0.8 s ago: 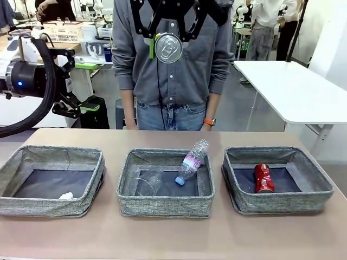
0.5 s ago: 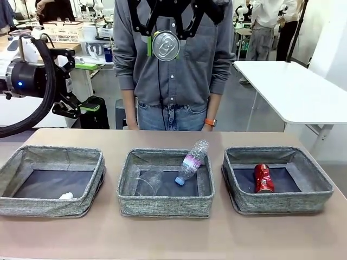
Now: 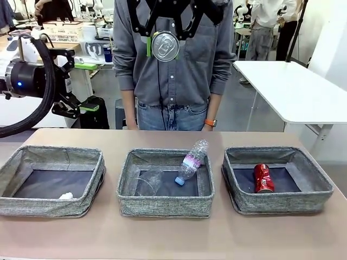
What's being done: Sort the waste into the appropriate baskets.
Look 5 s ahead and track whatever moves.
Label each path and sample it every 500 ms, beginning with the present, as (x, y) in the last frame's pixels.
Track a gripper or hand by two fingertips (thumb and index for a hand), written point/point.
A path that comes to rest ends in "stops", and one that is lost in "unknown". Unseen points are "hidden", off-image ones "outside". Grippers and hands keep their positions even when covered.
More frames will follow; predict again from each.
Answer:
black can with silver top: (165, 45) (165, 45) (165, 45) (165, 45) (165, 45) (176, 55) (219, 94) (261, 132) (285, 160) (279, 170) (273, 181)
dented red can: (264, 179) (264, 179) (264, 179) (264, 179) (264, 179) (264, 179) (264, 179) (264, 179) (262, 179) (259, 177) (256, 175)
hand on the right: (200, 139)/(202, 148) (200, 139)/(202, 148) (197, 129)/(200, 135) (226, 120)/(242, 131) (227, 124)/(249, 136) (227, 124)/(250, 136) (227, 124)/(250, 137) (227, 124)/(250, 137) (224, 124)/(244, 135) (216, 122)/(231, 131) (207, 120)/(217, 126)
robot's right gripper: (174, 58)/(151, 56) (174, 58)/(151, 56) (174, 58)/(151, 56) (174, 58)/(151, 56) (174, 58)/(151, 56) (186, 68)/(164, 66) (242, 116)/(225, 117) (280, 153)/(262, 152) (288, 161)/(270, 159) (292, 157)/(265, 154) (294, 155)/(262, 150)

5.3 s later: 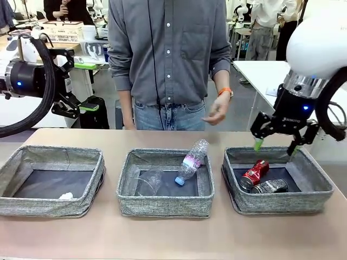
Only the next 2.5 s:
hand on the left: (136, 136)/(132, 145) (129, 137)/(125, 146) (122, 138)/(118, 146) (123, 138)/(119, 146) (136, 137)/(132, 146) (137, 138)/(133, 146)
hand on the right: (202, 119)/(209, 123) (196, 127)/(200, 134) (189, 135)/(192, 144) (191, 137)/(194, 146) (197, 139)/(199, 148) (200, 140)/(202, 149)
robot's right gripper: (289, 154)/(257, 148) (240, 119)/(220, 90) (233, 113)/(218, 80) (235, 115)/(219, 83) stops

